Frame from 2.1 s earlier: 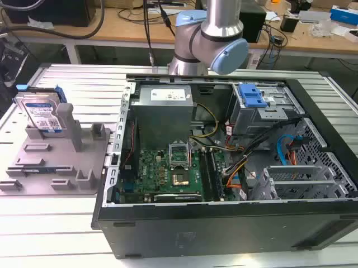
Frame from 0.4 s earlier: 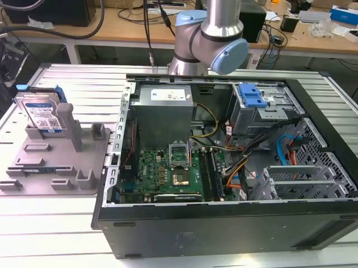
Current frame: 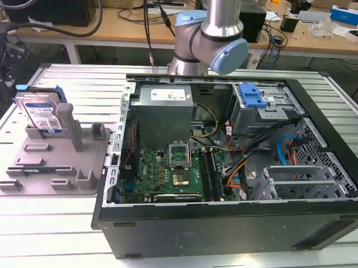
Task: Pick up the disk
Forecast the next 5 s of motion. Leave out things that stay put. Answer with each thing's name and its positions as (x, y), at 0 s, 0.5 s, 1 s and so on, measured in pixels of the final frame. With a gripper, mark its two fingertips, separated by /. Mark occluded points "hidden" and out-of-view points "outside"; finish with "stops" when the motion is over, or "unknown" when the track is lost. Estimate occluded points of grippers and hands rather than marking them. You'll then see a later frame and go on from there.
robot gripper: (15, 99)/(4, 100) (16, 99)/(4, 99) (17, 97)/(5, 97) (18, 96)/(6, 96) (22, 94)/(7, 93) (23, 94)/(8, 91) (23, 94)/(10, 89) (22, 93)/(11, 88) (21, 93)/(12, 86) (20, 93)/(14, 85) (19, 92)/(15, 84)

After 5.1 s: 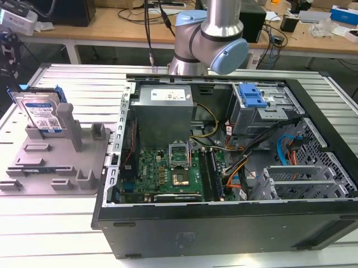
robot gripper: (18, 92)/(16, 84) (18, 92)/(17, 83) (17, 92)/(18, 83) (17, 92)/(19, 82) (17, 93)/(24, 82) (17, 94)/(28, 82) (18, 92)/(28, 79) (19, 89)/(29, 77) (20, 86)/(29, 75) stops

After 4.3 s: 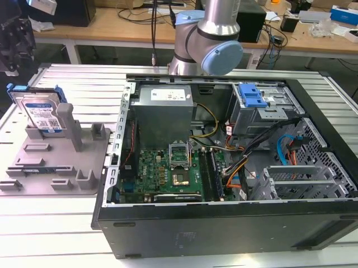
robot gripper: (20, 84)/(30, 73) (19, 84)/(29, 73) (18, 84)/(28, 73) (18, 84)/(26, 73) (17, 85)/(26, 74) (16, 86)/(25, 75) (15, 87)/(24, 76) (15, 88)/(24, 77) (15, 89)/(24, 78) (15, 91)/(24, 79) (15, 92)/(24, 80)

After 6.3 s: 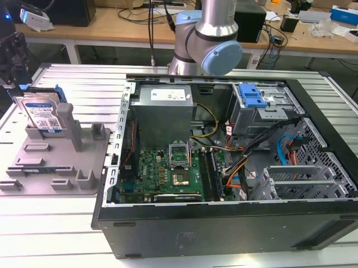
robot gripper: (17, 97)/(26, 84) (17, 98)/(26, 85) (18, 99)/(27, 86) (19, 100)/(27, 87) (19, 102)/(28, 89) (21, 103)/(29, 90) (22, 104)/(30, 91) (22, 104)/(30, 92) (23, 104)/(30, 93) (24, 104)/(29, 95) (24, 104)/(29, 96)

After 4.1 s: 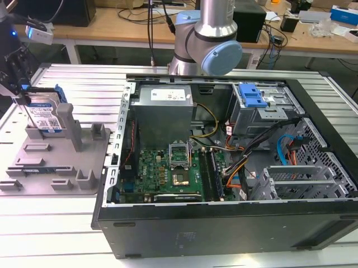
hard disk in blue caddy: (42, 112) (42, 112) (42, 112) (42, 112) (42, 112) (39, 103) (35, 94) (31, 85) (28, 75) (23, 63) (19, 51)
robot gripper: (23, 104)/(30, 93) (24, 104)/(29, 95) (24, 104)/(29, 97) (24, 104)/(29, 97) (24, 104)/(29, 97) (19, 94)/(23, 87) (13, 84)/(18, 77) (8, 74)/(13, 66) (3, 66)/(9, 58) outside outside

